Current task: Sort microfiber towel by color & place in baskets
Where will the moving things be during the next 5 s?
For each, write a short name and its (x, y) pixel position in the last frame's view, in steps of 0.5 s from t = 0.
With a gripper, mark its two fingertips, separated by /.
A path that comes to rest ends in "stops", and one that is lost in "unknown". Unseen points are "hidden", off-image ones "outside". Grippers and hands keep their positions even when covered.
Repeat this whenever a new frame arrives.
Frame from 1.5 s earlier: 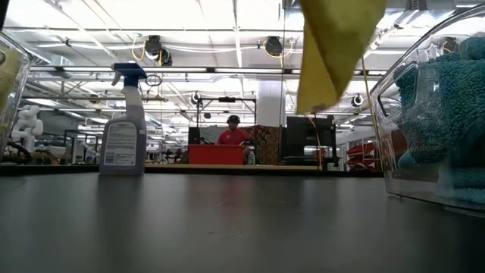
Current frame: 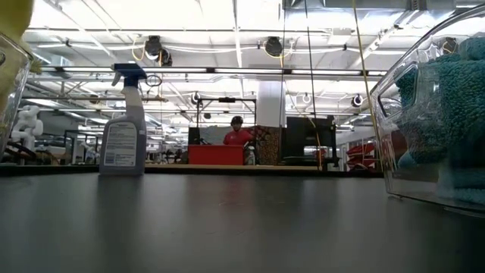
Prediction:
yellow microfiber towel: (12, 32) (11, 49) (10, 67) (8, 79) (5, 82) (9, 76) stops
robot's left gripper: outside outside outside outside outside outside outside outside outside outside (117, 7)/(121, 3)

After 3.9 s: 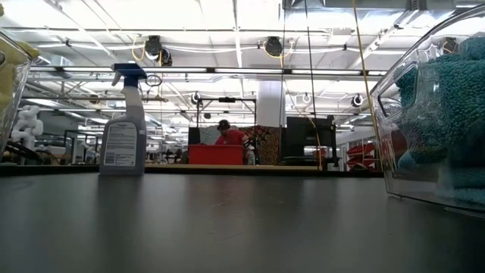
robot's left gripper: outside outside (119, 3)/outside (109, 35)/(114, 30) (106, 46)/(111, 41) (113, 19)/(116, 1) outside outside outside (117, 10)/outside (116, 21)/(107, 10)
robot's right gripper: outside outside outside outside outside outside/(394, 5) outside outside outside outside outside

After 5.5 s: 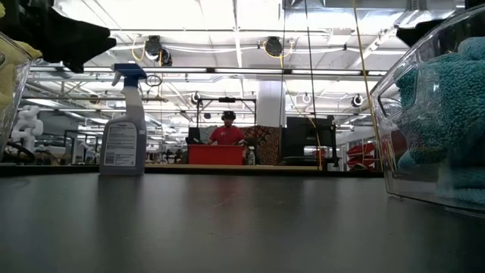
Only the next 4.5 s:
robot's left gripper: (118, 37)/(111, 27) (120, 46)/(116, 36) stops
robot's right gripper: (416, 25)/(398, 32) (419, 49)/(400, 53) (409, 54)/(393, 58) stops

